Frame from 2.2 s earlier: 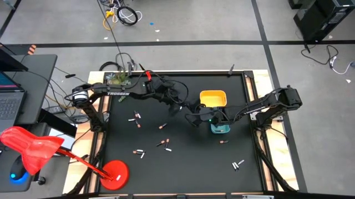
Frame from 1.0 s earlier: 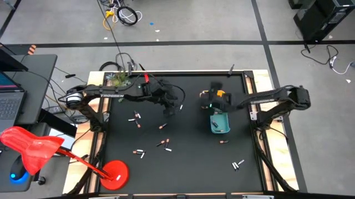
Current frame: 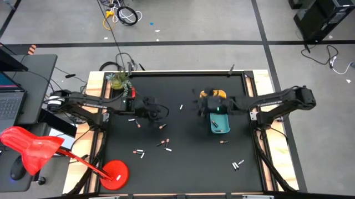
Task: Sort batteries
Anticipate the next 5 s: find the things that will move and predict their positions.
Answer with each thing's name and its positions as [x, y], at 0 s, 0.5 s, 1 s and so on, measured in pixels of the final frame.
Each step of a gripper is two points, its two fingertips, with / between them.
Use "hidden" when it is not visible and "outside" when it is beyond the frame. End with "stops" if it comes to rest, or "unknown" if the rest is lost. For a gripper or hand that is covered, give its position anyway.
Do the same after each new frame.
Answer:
silver and black battery: [168, 149] [168, 149] [168, 149] [168, 149] [168, 149] hidden hidden hidden [190, 119] [191, 116] [190, 111]
copper and black battery: [160, 143] [160, 143] [160, 143] hidden hidden hidden hidden [145, 130] stops
copper and black battery: [167, 143] [167, 143] [167, 143] hidden hidden hidden hidden [154, 134] [150, 131] stops
left gripper: [156, 120]/[158, 109] [159, 141]/[165, 131] [164, 151]/[169, 143] [165, 153]/[170, 145] [165, 153]/[170, 145] [166, 150]/[168, 148] [173, 141]/[174, 138] [185, 126]/[185, 123] [190, 120]/[191, 117] [191, 118]/[191, 114] [186, 116]/[187, 109]
right gripper: [194, 101]/[194, 110] [183, 110]/[184, 119] [183, 105]/[183, 113] [186, 108]/[186, 115] [186, 108]/[186, 115] [186, 108]/[186, 115] [186, 112]/[187, 119] [186, 115]/[187, 122] [186, 112]/[187, 120] [187, 112]/[188, 118] [188, 109]/[188, 112]

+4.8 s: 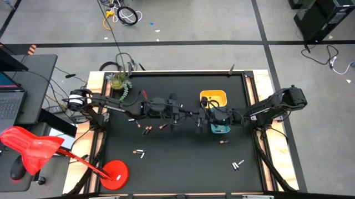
silver and black battery: [191, 114] [190, 106] hidden hidden hidden hidden hidden hidden hidden hidden hidden
left gripper: [190, 117]/[191, 112] [179, 114]/[181, 105] [155, 122]/[157, 112] [147, 122]/[149, 113] [139, 123]/[141, 114] [135, 126]/[141, 120] [135, 126]/[141, 121] [135, 126]/[140, 122] [136, 125]/[139, 123] [156, 125]/[158, 122] [170, 120]/[171, 117]
right gripper: [189, 113]/[189, 116] [187, 104]/[187, 107] [209, 101]/[208, 103] [197, 100]/[197, 105] [187, 102]/[187, 109] [186, 109]/[187, 115] stops

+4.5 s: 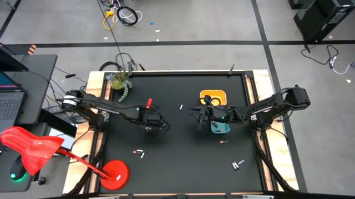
copper and black battery: hidden hidden hidden [191, 111] hidden hidden hidden hidden hidden hidden [219, 115]
left gripper: [156, 125]/[158, 122] [170, 120]/[171, 117] [183, 115]/[184, 112] [188, 113]/[189, 109] [180, 115]/[182, 107] [172, 120]/[173, 110] [166, 121]/[168, 112] [166, 123]/[169, 113] [169, 128]/[172, 119] [171, 127]/[174, 118] [172, 121]/[174, 111]
right gripper: [189, 109]/[189, 114] [189, 109]/[189, 114] [189, 109]/[189, 113] [195, 111]/[195, 114] [207, 114]/[207, 117] [214, 113]/[215, 118] [212, 113]/[213, 118] [197, 113]/[198, 120] [187, 113]/[187, 120] [193, 116]/[194, 122] [215, 133]/[218, 140]

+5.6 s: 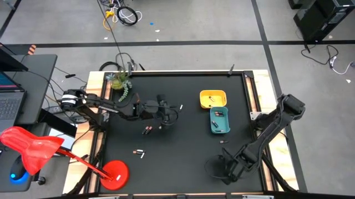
silver and black battery: hidden hidden hidden hidden [242, 160] hidden hidden [243, 157] [241, 154] [240, 150] hidden
right gripper: [223, 148]/[229, 154] [224, 149]/[231, 155] [226, 150]/[233, 155] [230, 158]/[237, 160] [231, 165]/[238, 163] [232, 167]/[238, 164] [232, 167]/[237, 164] [232, 167]/[236, 165] [232, 166]/[236, 164] [232, 165]/[235, 164] [226, 156]/[229, 156]

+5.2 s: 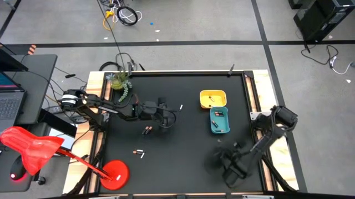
silver and black battery: hidden [236, 135] [234, 128] [232, 123] hidden hidden hidden hidden hidden hidden hidden
right gripper: [223, 152]/[226, 153] [212, 114]/[213, 116] [211, 99]/[211, 103] [217, 103]/[218, 109] [229, 113]/[230, 119] [230, 113]/[231, 119] [231, 113]/[231, 119] [231, 111]/[232, 118] stops

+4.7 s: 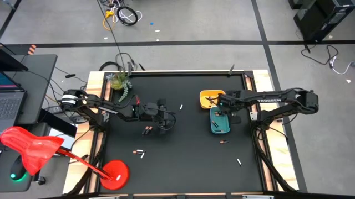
left gripper: [174, 123]/[175, 113] [173, 124]/[175, 114] [173, 124]/[174, 114] [172, 124]/[174, 114] [171, 123]/[173, 113] [171, 122]/[172, 112] [171, 122]/[172, 112] [171, 122]/[172, 112] [170, 126]/[172, 116] [169, 129]/[172, 119] [169, 130]/[172, 120]
right gripper: [231, 110]/[232, 116] [232, 110]/[232, 116] [232, 111]/[232, 115] [232, 111]/[232, 114] [231, 109]/[232, 112] [226, 104]/[227, 107] [218, 99]/[219, 103] [217, 110]/[219, 115] [225, 139]/[229, 142] [232, 157]/[238, 157] [235, 162]/[242, 160]

